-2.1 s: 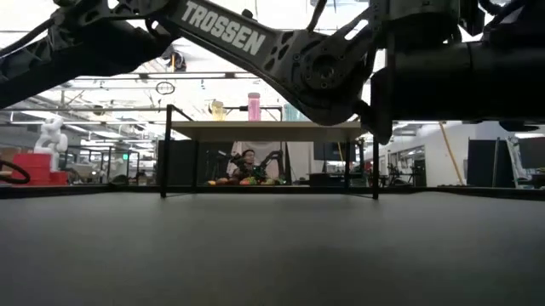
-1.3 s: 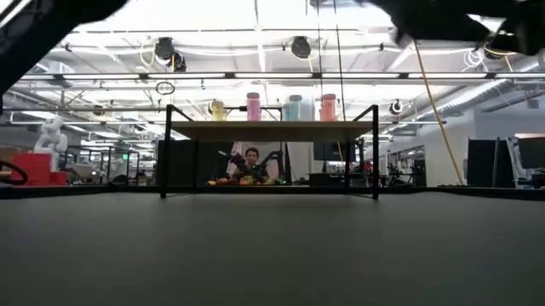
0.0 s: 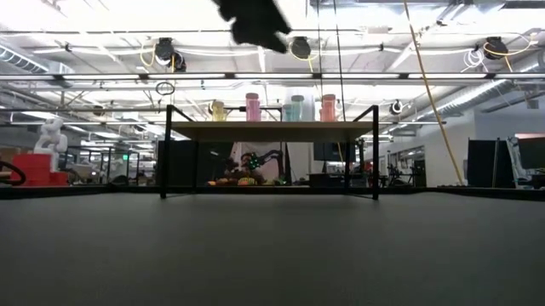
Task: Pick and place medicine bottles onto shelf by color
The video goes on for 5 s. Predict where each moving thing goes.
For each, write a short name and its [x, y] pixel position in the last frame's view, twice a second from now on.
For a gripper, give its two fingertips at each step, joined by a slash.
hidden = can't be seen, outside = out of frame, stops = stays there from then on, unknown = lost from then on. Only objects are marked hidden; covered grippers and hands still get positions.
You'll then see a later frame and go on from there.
yellow medicine bottle: hidden hidden hidden hidden [486, 69] [349, 75] [239, 78] [243, 68] [243, 62] stops
left gripper: [290, 31]/[286, 52] [260, 35]/[253, 50] [247, 27]/[240, 40] [206, 7]/[199, 16] [158, 6]/[152, 9] [154, 18]/[143, 23] [161, 32]/[149, 41] [210, 54]/[210, 71] [239, 42]/[235, 58] [247, 42]/[242, 56] [250, 45]/[244, 56]
right gripper: outside outside outside outside [476, 57]/[489, 54] [343, 61]/[354, 63] [237, 62]/[248, 68] [241, 50]/[251, 58] [241, 45]/[253, 54] stops

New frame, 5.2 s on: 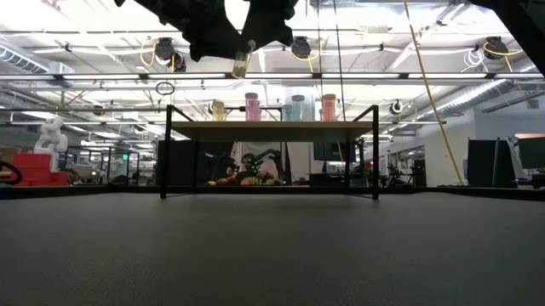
yellow medicine bottle: [243, 59] [244, 54] [244, 42] [240, 40] [210, 59] [206, 84] [214, 104] stops
left gripper: [251, 47]/[245, 56] [252, 42]/[246, 50] [253, 31]/[247, 36] [248, 29]/[243, 34] [216, 52]/[213, 56] [212, 78]/[208, 81] [220, 98]/[218, 102] [219, 101]/[216, 106] [215, 79]/[211, 85] [210, 51]/[205, 59] [205, 22]/[199, 33]
right gripper: [240, 43]/[253, 51] [239, 37]/[253, 47] [237, 22]/[253, 32] [238, 4]/[252, 12] [263, 2]/[266, 4] [272, 3]/[274, 6] [276, 8]/[279, 11] [277, 9]/[280, 13] outside outside outside

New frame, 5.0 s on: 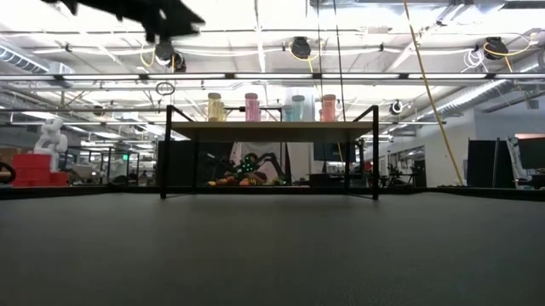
left gripper: [205, 22]/[199, 33] [182, 5]/[181, 12] [180, 24]/[179, 28] [175, 58]/[174, 61] [158, 79]/[157, 83] [139, 100]/[137, 105] [137, 87]/[136, 91] stops
right gripper: outside outside [407, 16]/[409, 21] [412, 53]/[414, 58] [417, 60]/[419, 65] [416, 59]/[418, 65] [419, 66]/[421, 70] [420, 64]/[422, 69] [421, 61]/[423, 66] stops

